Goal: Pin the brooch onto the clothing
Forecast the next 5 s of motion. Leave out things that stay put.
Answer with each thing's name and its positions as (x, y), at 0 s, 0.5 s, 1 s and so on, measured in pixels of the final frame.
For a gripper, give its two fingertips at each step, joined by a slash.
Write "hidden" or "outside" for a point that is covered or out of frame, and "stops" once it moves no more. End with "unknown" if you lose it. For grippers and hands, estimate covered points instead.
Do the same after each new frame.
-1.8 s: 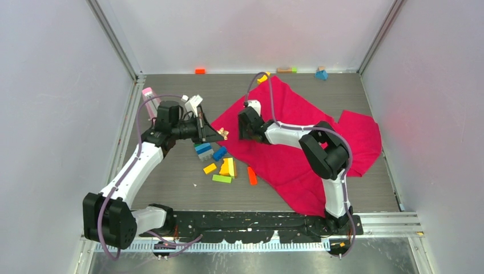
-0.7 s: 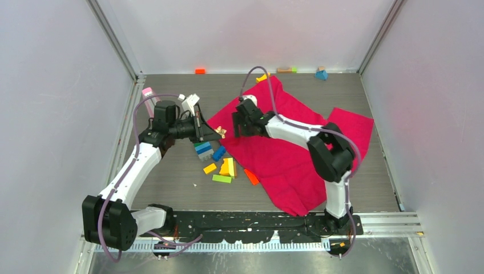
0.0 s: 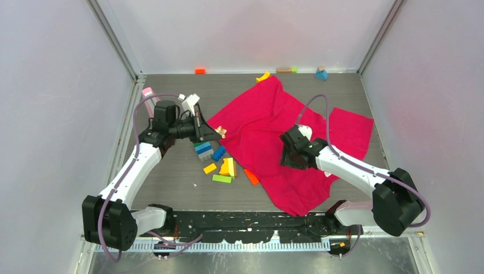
gold brooch: (221, 132) (222, 132) (223, 133) (223, 133) (223, 133) (224, 134) (225, 135) (225, 136) (226, 136) (228, 137) (239, 146)
robot's right gripper: (284, 163)/(294, 166) (279, 173)/(285, 175) (279, 174)/(286, 176) (283, 177)/(283, 177) (278, 188)/(278, 188) (252, 202)/(252, 202) (241, 194)/(256, 193) (287, 172)/(305, 177) (289, 179)/(298, 182) (285, 178)/(291, 181) (279, 174)/(289, 178)

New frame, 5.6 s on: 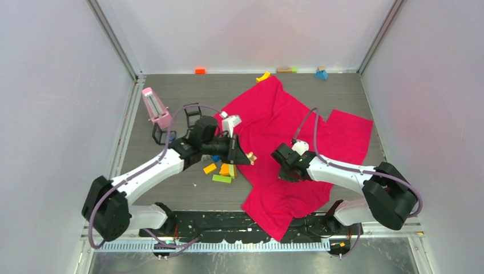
gold brooch: (251, 157) (268, 167) (274, 170) (275, 176) (277, 179) stops
robot's left gripper: (249, 162)/(249, 162) (268, 174)/(269, 174) (271, 174)/(272, 174) (271, 180)/(271, 181) (274, 183)/(274, 183) (274, 183)/(274, 184) (275, 183)/(276, 184) stops
robot's right gripper: (284, 177)/(284, 177) (285, 175)/(285, 175) (286, 174)/(286, 174) (285, 174)/(285, 174) (282, 174)/(282, 174) (280, 175)/(280, 175) (280, 174)/(280, 174) (282, 173)/(286, 176) (288, 178)/(291, 180) (284, 184)/(284, 184) (281, 186)/(281, 186)

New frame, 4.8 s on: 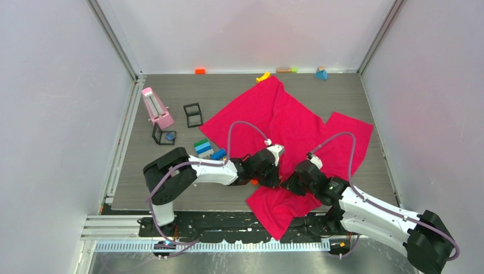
gold brooch: (281, 179) (280, 178) (281, 176) (283, 172) (284, 170) (284, 171) (282, 171) stops
robot's right gripper: (282, 185)/(282, 185) (281, 187)/(281, 187) (281, 189)/(281, 189) (284, 181)/(291, 184) (290, 173)/(300, 178) (285, 177)/(294, 180) (283, 179)/(284, 180) (283, 181)/(283, 181) (282, 184)/(282, 184) (282, 185)/(282, 185) (285, 176)/(294, 179)

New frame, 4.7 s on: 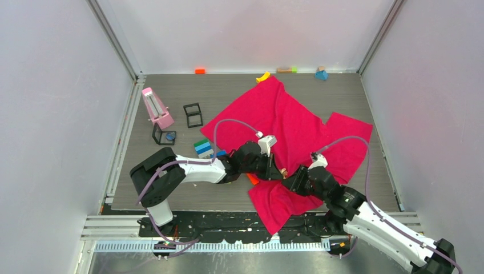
red garment: (289, 150) (288, 151) (287, 152) (285, 154) (284, 155) stops
gold brooch: (284, 173) (278, 176) (277, 179) (275, 180) (273, 182) (272, 183) (271, 183) (272, 182) (271, 182) (269, 182) (266, 187)
robot's left gripper: (282, 176)/(282, 177) (277, 180)/(277, 180) (276, 182)/(276, 182) (274, 182)/(274, 182) (272, 186)/(272, 186) (271, 187)/(272, 187) (270, 187)/(270, 187) (270, 184)/(270, 185) (268, 185)/(269, 185) (266, 184)/(266, 184) (248, 173)/(260, 179)
robot's right gripper: (282, 183)/(287, 184) (285, 173)/(297, 176) (280, 176)/(294, 176) (278, 180)/(286, 180) (276, 181)/(280, 181) (275, 182)/(277, 182) (274, 183)/(276, 183) (276, 182)/(277, 182) (276, 182)/(280, 182) (275, 182)/(284, 182) (287, 171)/(299, 173)

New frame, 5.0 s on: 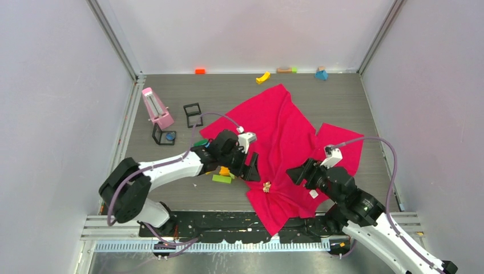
round blue and white brooch: (170, 137) hidden hidden hidden (170, 137) (171, 137) (172, 136) (175, 135) hidden (247, 178) (249, 178)
robot's left gripper: (248, 172)/(260, 179) (211, 145)/(231, 147) (171, 137)/(192, 133) (167, 135)/(184, 133) (165, 136)/(179, 134) (165, 136)/(179, 133) (168, 136)/(177, 134) (170, 134)/(179, 132) (219, 150)/(227, 150) (245, 173)/(247, 175) (249, 180)/(249, 182)
robot's right gripper: (287, 171)/(299, 172) (290, 161)/(305, 163) (295, 158)/(311, 159) (294, 157)/(309, 158) (291, 158)/(307, 159) (289, 160)/(305, 160) (289, 160)/(305, 161) (289, 160)/(304, 161) (279, 165)/(292, 163) (262, 174)/(268, 164) (257, 176)/(259, 167)

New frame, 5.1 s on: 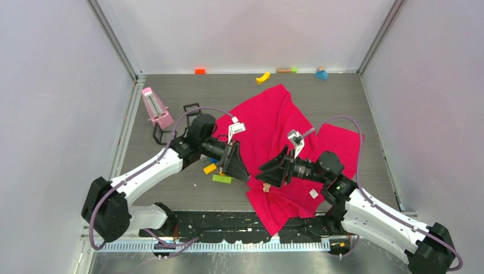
round blue and white brooch: (250, 179) (253, 174) (253, 175) (252, 178) (253, 176) (253, 156) (250, 142) (251, 141) (252, 141) (254, 142) (261, 144)
robot's left gripper: (249, 177)/(249, 180) (254, 174)/(252, 176) (254, 177)/(253, 178) (254, 179)/(253, 180) (255, 177)/(255, 179) (254, 155)/(257, 160) (252, 139)/(255, 145) (252, 140)/(256, 145) (253, 139)/(257, 145) (257, 140)/(260, 146) (253, 146)/(261, 156)
robot's right gripper: (257, 176)/(259, 168) (254, 174)/(256, 166) (254, 174)/(255, 168) (254, 173)/(254, 173) (261, 170)/(261, 170) (266, 156)/(267, 159) (265, 144)/(263, 149) (261, 138)/(258, 143) (259, 141)/(257, 146) (258, 142)/(257, 144) (265, 143)/(264, 143)

